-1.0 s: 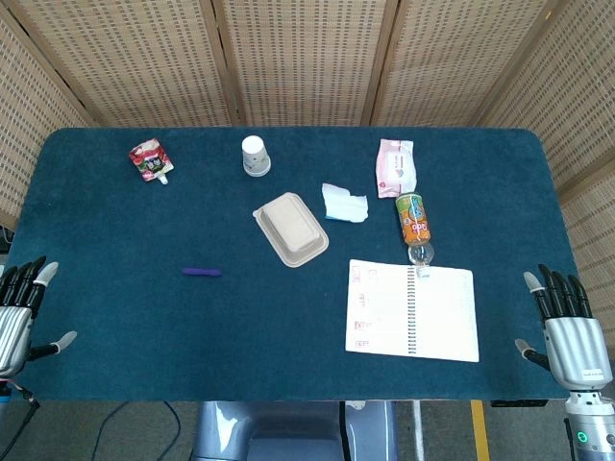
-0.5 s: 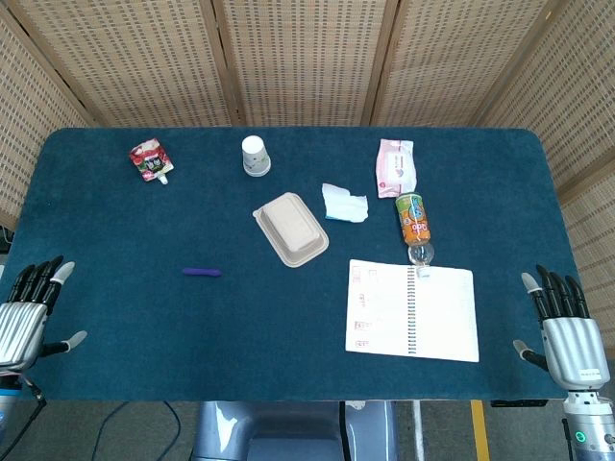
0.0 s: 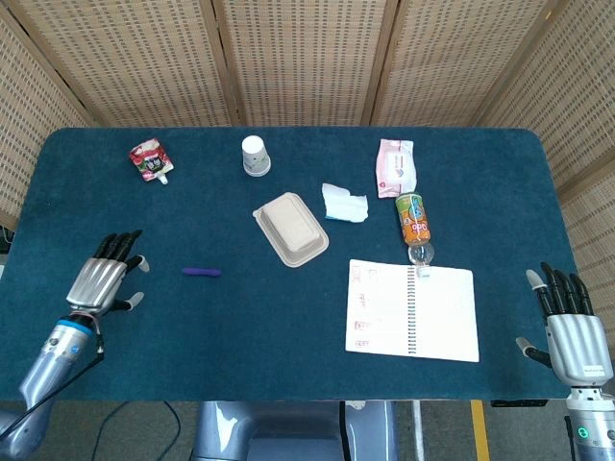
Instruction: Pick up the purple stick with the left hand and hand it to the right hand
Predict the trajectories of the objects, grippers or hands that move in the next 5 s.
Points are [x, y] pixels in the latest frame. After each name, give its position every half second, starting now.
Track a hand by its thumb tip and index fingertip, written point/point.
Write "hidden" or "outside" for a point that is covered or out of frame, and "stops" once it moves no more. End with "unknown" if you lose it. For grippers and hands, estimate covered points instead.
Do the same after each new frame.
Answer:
purple stick: [202, 272] [202, 272] [202, 272] [202, 272] [201, 273] [198, 273] [214, 274] [268, 282] [326, 295] [354, 301] [352, 298]
left robot hand: [142, 294]/[147, 270] [179, 278]/[184, 266] [185, 275]/[189, 265] [191, 277]/[194, 267] [192, 277]/[194, 269] [188, 276]/[190, 269] [205, 279]/[208, 271] [260, 287]/[265, 279] [317, 298]/[323, 290] [343, 301]/[350, 294] [342, 297]/[349, 291]
right robot hand: [518, 338]/[529, 272] [518, 338]/[527, 271] [516, 338]/[526, 272] [518, 338]/[527, 271] [518, 337]/[528, 270] [517, 338]/[527, 271] [513, 339]/[523, 271] [488, 327]/[489, 268] [437, 319]/[432, 273] [400, 308]/[395, 277] [381, 310]/[375, 284]

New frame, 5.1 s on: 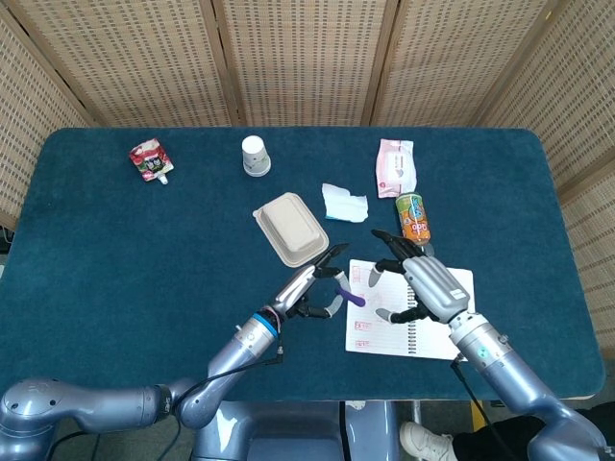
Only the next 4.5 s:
purple stick: [351, 297] [350, 298] [349, 298] [348, 299] [348, 299] [348, 299] [347, 294] [352, 283] [384, 268] [406, 274]
left robot hand: [341, 296]/[348, 290] [340, 296]/[347, 291] [341, 296]/[347, 290] [342, 298]/[348, 292] [343, 299]/[349, 293] [343, 299]/[349, 293] [338, 293]/[345, 288] [313, 274]/[321, 271] [214, 225]/[222, 226] [114, 208]/[124, 210]
right robot hand: [377, 311]/[371, 285] [365, 310]/[360, 288] [358, 309]/[352, 291] [354, 308]/[349, 293] [351, 306]/[348, 294] [351, 305]/[349, 295] [354, 300]/[351, 291] [368, 289]/[364, 280] [409, 269]/[404, 260] [425, 271]/[422, 264]

